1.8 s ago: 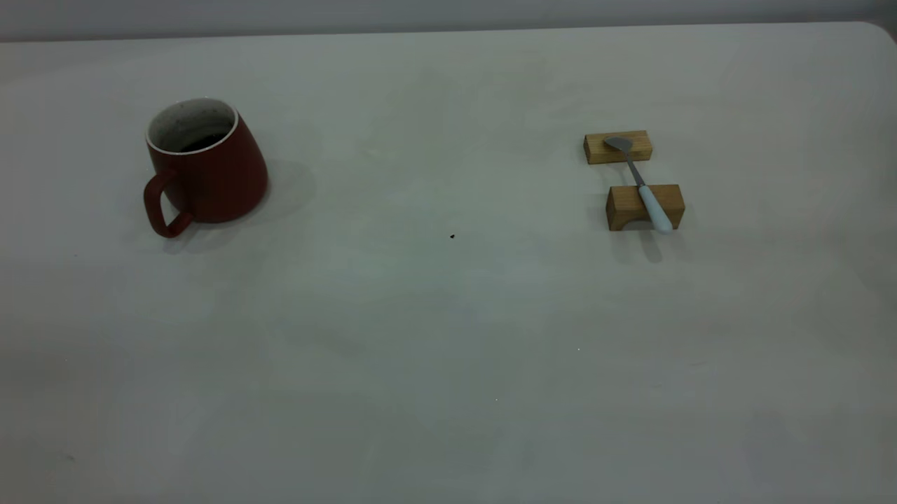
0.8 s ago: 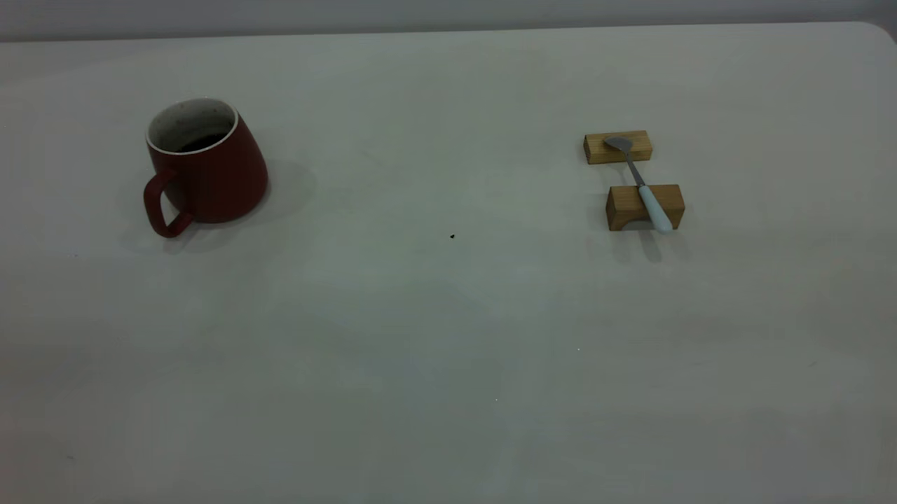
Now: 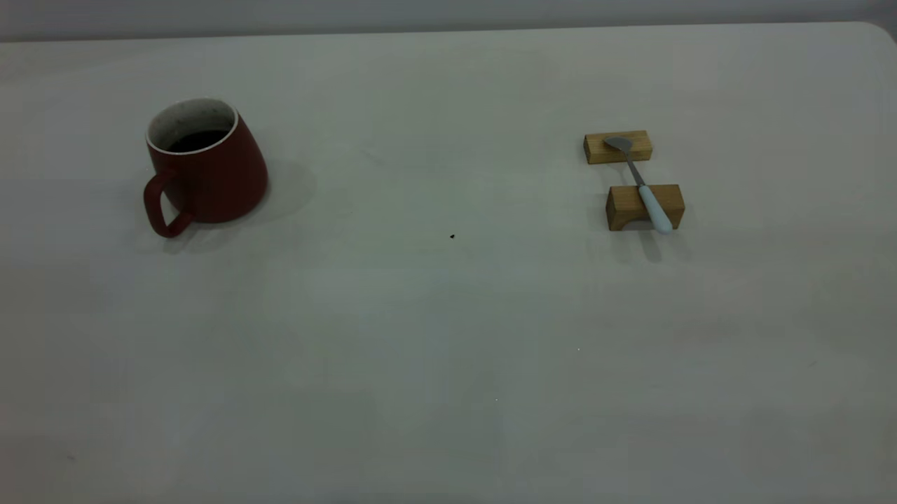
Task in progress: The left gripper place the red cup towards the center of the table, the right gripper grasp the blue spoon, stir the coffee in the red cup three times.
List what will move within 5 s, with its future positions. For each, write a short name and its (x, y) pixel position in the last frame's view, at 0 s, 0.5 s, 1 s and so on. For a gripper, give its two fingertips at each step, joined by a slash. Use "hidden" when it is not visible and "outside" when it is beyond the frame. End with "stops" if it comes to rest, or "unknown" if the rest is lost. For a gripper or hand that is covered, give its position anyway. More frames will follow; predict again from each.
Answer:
red cup with coffee: (207, 165) (207, 165) (207, 165) (207, 165) (207, 163) (234, 160) (275, 159) (346, 173) (379, 177) stops
robot's left gripper: outside outside outside/(60, 133) (104, 174)/(161, 189) (147, 191)/(181, 201) (163, 188)/(178, 194) (228, 185)/(243, 193) (307, 197)/(320, 207) (338, 205)/(350, 216) (316, 154)/(360, 196) outside

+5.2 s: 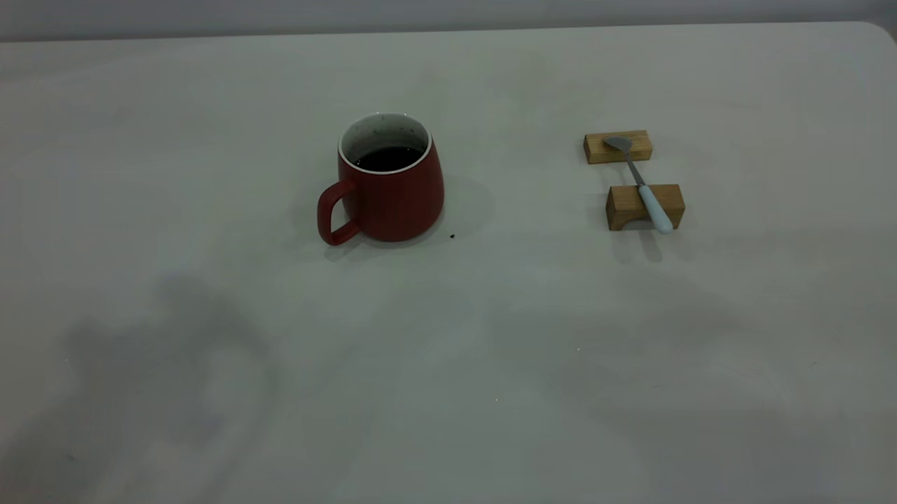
robot's right gripper: outside outside outside outside outside outside outside (854, 76)/outside (656, 186)/(722, 178) (612, 218)/(672, 208) (640, 214)/(701, 200)

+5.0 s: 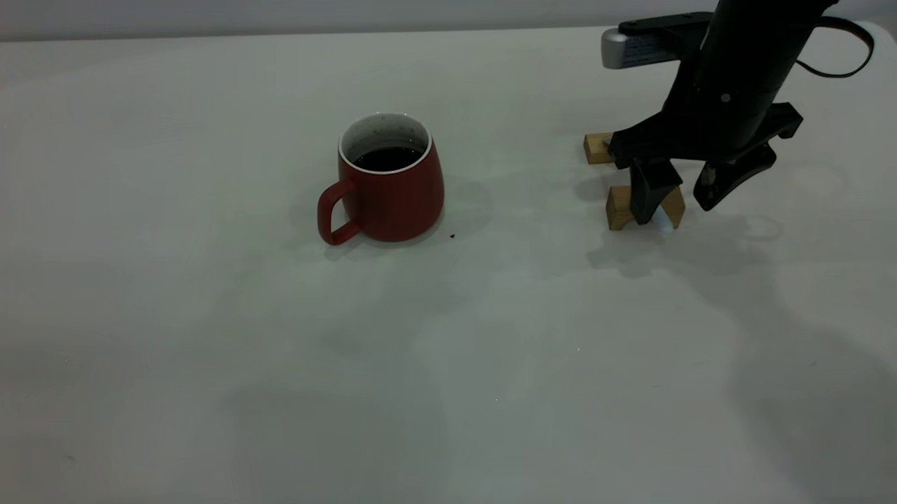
blue-handled spoon: (641, 185) (640, 182) (631, 109) (563, 48) (421, 3) (390, 60) (359, 116) (368, 114) (376, 115) (387, 124) (397, 121)
robot's right gripper: (640, 214)/(701, 200) (648, 222)/(691, 211) (662, 187)/(675, 183) (507, 20)/(522, 33) outside outside (338, 76)/(335, 88) (369, 87)/(367, 99) (363, 76)/(361, 88) (362, 88)/(359, 98) (382, 85)/(378, 95)

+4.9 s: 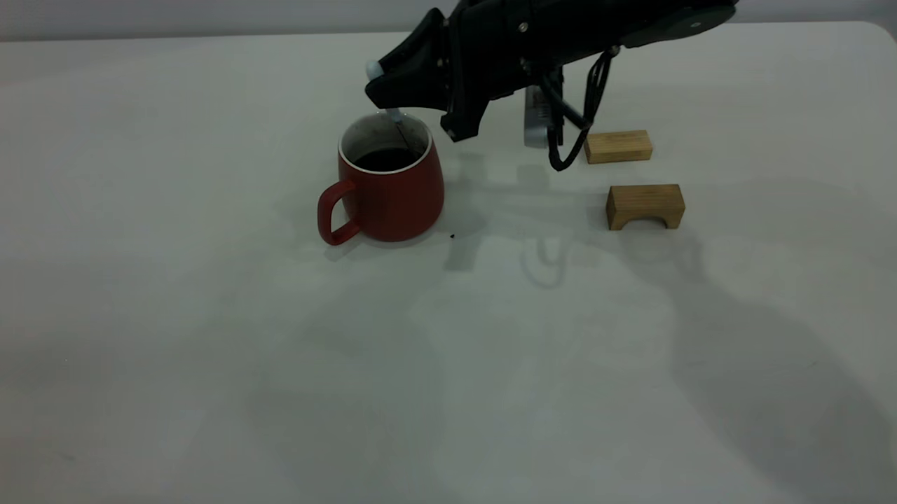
blue-handled spoon: (397, 120) (398, 125) (399, 129) (367, 141) (351, 147) stops
robot's right gripper: (378, 83)/(376, 94) (368, 82)/(365, 94) (379, 92)/(378, 105) (367, 96)/(365, 136) outside/(361, 11) outside outside outside outside outside outside

